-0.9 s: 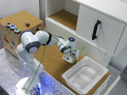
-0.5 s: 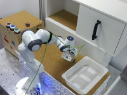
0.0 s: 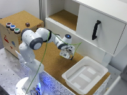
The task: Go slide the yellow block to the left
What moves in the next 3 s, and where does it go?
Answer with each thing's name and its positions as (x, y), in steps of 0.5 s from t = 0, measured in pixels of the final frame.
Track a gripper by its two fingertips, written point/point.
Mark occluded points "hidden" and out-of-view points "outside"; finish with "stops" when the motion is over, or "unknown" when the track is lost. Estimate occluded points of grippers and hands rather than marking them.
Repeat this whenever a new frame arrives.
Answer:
gripper: (66, 54)/(66, 54) (64, 51)/(64, 51) (62, 49)/(62, 49) (65, 49)/(60, 48) (65, 49)/(59, 47) (65, 52)/(60, 49) (64, 53)/(59, 50)

